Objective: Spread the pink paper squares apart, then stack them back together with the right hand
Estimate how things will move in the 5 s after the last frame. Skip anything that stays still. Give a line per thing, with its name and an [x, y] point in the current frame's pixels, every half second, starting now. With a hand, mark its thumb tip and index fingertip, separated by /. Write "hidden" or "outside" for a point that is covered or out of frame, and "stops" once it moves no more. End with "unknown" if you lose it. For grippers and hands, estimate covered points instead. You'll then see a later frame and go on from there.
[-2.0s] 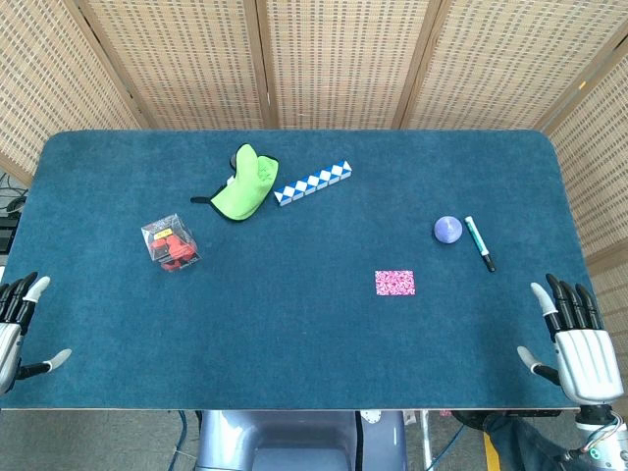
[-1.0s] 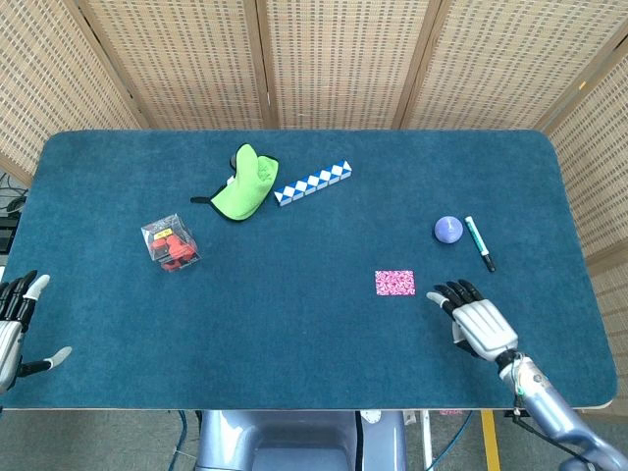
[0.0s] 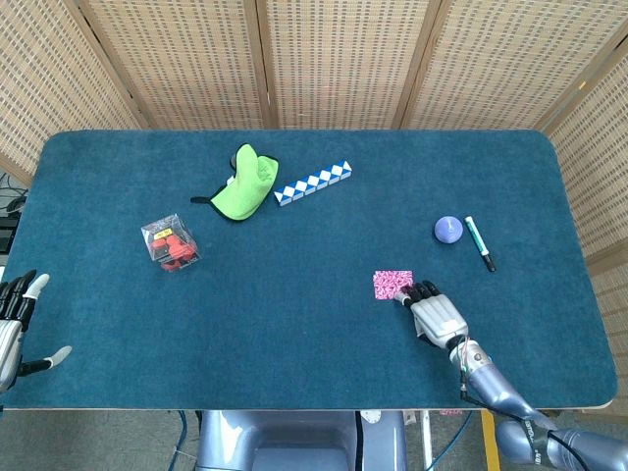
pink patterned paper square: [392, 287] [377, 319] [371, 333] stops
pink patterned paper square: [394, 285] [391, 291] [390, 293] [394, 297] [411, 312] [414, 316] stops
right robot hand: [419, 333]/[395, 295] [408, 360]/[379, 323] [405, 346]/[378, 308] [410, 333]/[386, 295] [430, 346]/[406, 310] [425, 321]/[406, 287] [406, 301]/[394, 265] [399, 296]/[389, 260] [401, 297]/[391, 264] stops

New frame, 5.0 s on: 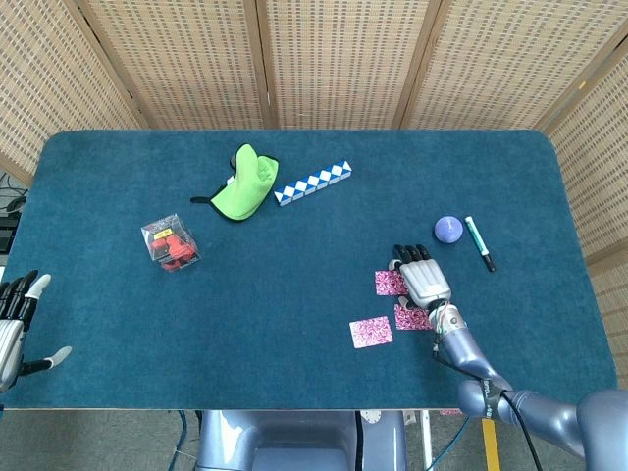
pink patterned paper square: [394, 283] [395, 285] [388, 295] [377, 319] [375, 330] [381, 329] [380, 332] [378, 332] [382, 330] [377, 330] [376, 331]
right robot hand: [400, 298]/[391, 266] [400, 299]/[391, 268] [395, 309]/[383, 279] [387, 332]/[371, 301] [384, 343]/[366, 313] [384, 343]/[368, 314] [385, 346]/[368, 316] [384, 344]/[367, 314] [389, 339]/[372, 306] [413, 330]/[400, 297] [419, 331]/[406, 297]

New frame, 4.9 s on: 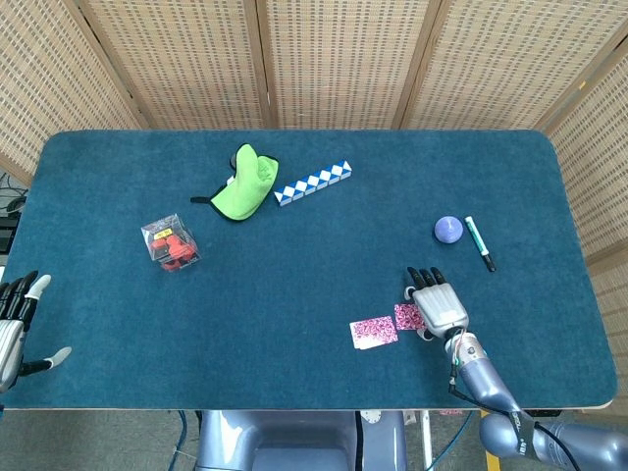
pink patterned paper square: [414, 316] [414, 316] [414, 316] [415, 319] [414, 316] [413, 315] [400, 326] [385, 331] [376, 333] stops
right robot hand: [419, 331]/[406, 296] [418, 332]/[405, 297] [416, 334]/[403, 299] [415, 333]/[404, 303] [413, 332]/[405, 300] [413, 329]/[405, 299] [404, 336]/[395, 310] [389, 341]/[379, 314] [379, 343]/[370, 316] stops

